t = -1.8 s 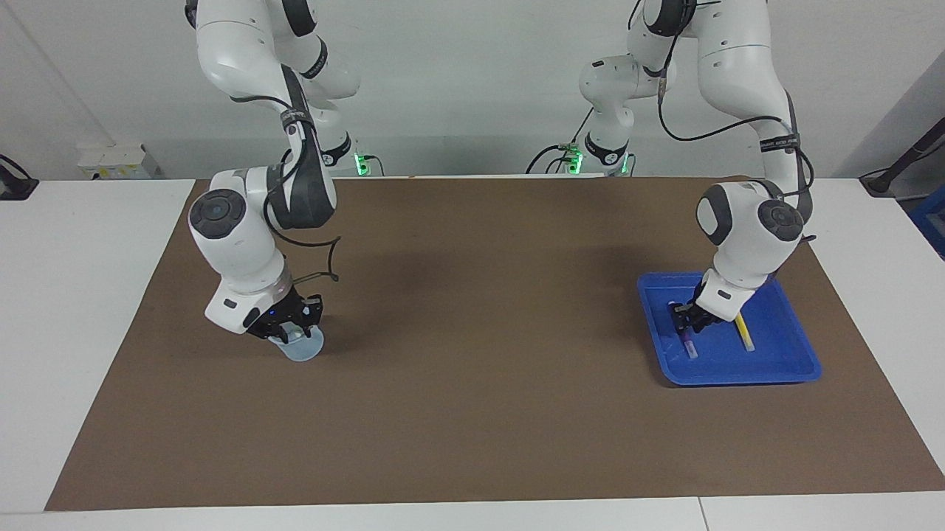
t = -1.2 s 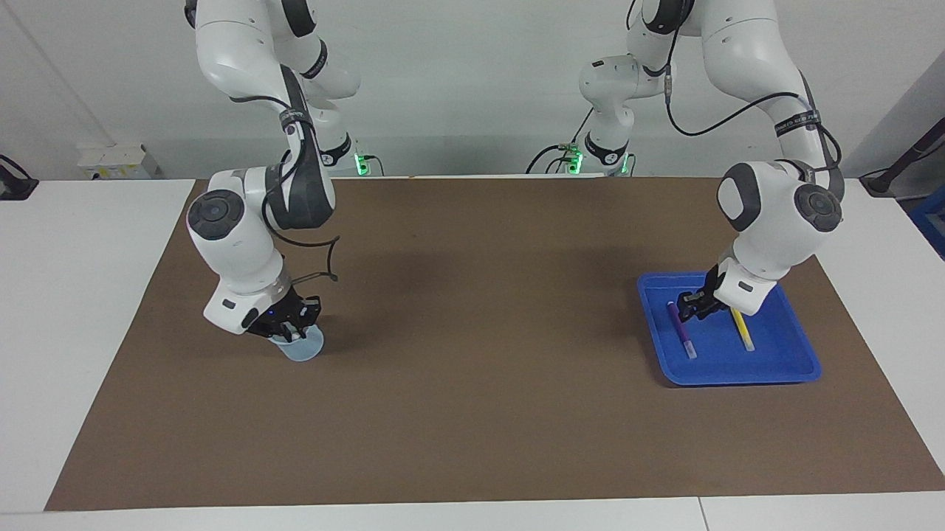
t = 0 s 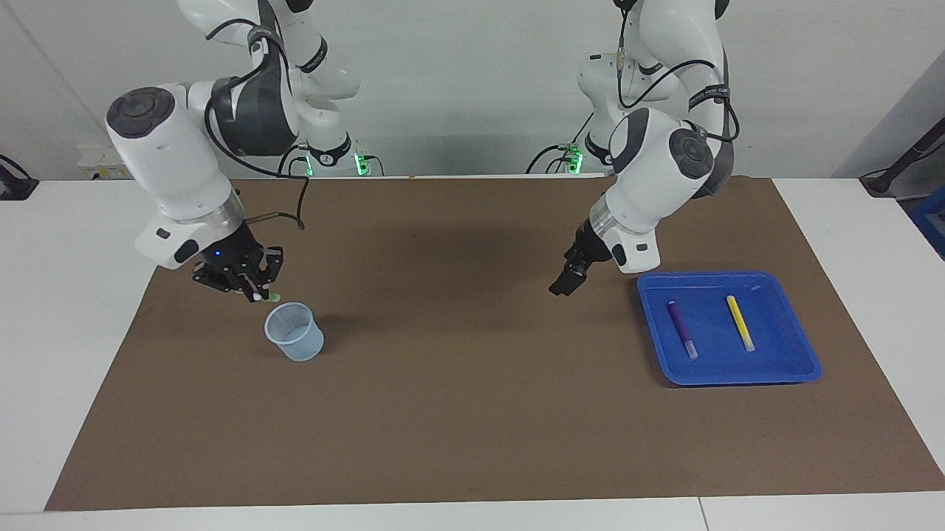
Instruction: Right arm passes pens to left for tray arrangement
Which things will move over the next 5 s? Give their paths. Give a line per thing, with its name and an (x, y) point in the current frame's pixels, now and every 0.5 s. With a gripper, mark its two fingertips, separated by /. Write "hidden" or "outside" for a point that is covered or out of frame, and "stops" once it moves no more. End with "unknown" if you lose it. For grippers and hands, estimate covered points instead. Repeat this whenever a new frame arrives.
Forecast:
green pen: (263, 292) (313, 269) (385, 253) (420, 252) stops
robot's left gripper: (555, 292)/(568, 262) (537, 286)/(541, 248) (502, 277)/(494, 238) (478, 264)/(459, 226) (475, 264)/(443, 229) (447, 263)/(419, 231) (441, 266)/(420, 242) (432, 265)/(420, 252) stops
robot's right gripper: (255, 297)/(265, 295) (292, 271)/(301, 269) (366, 254)/(374, 255) (400, 252)/(406, 254) (404, 253)/(411, 255) (404, 254)/(411, 256) (404, 254)/(411, 256) (404, 254)/(411, 256) (404, 254)/(411, 256) (403, 254)/(410, 256) (383, 257)/(405, 262)

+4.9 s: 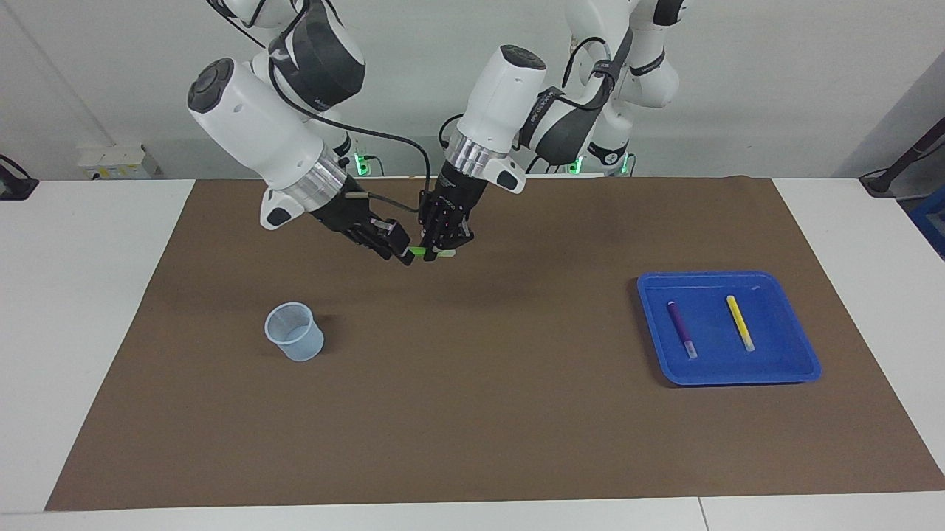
green pen: (422, 252) (442, 255) (501, 274) (569, 279) (636, 282) (684, 285) (721, 296) (718, 323) stops
robot's left gripper: (428, 260)/(423, 254) (443, 263)/(440, 257) (502, 283)/(501, 277) (570, 289)/(572, 283) (635, 290)/(639, 286) (684, 287)/(691, 286) (721, 298)/(729, 298) (712, 328)/(720, 328) stops
robot's right gripper: (391, 256)/(409, 260) (307, 265)/(346, 267) (208, 252)/(258, 250) (204, 240)/(256, 238) (210, 237)/(262, 236) (203, 235)/(255, 234) (201, 217)/(251, 215) stops

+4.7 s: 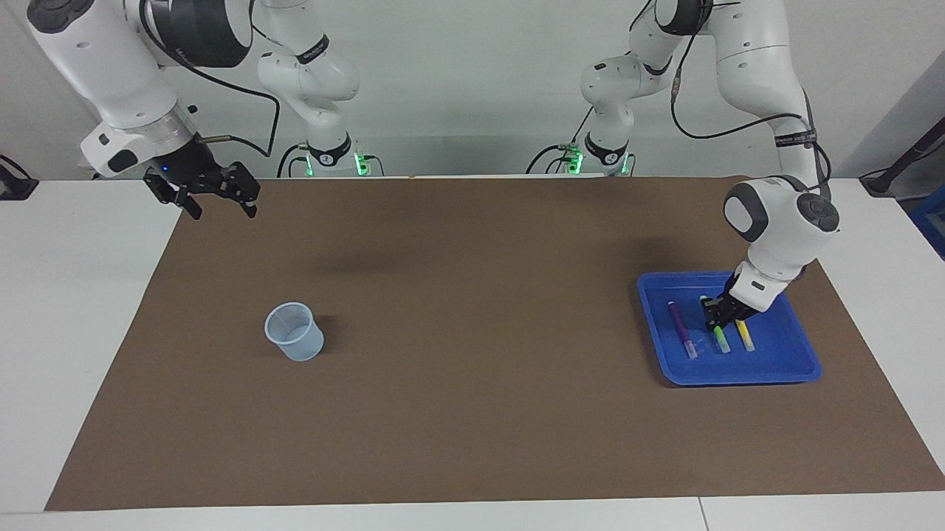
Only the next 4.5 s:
robot's left gripper: (711, 329)/(718, 329) (710, 330)/(719, 329) (722, 327)/(732, 327) (719, 310)/(732, 309) (713, 255)/(742, 252) (708, 197)/(750, 191) (683, 182)/(729, 178) (676, 200)/(721, 198) (676, 207)/(721, 205) (678, 209)/(724, 207)

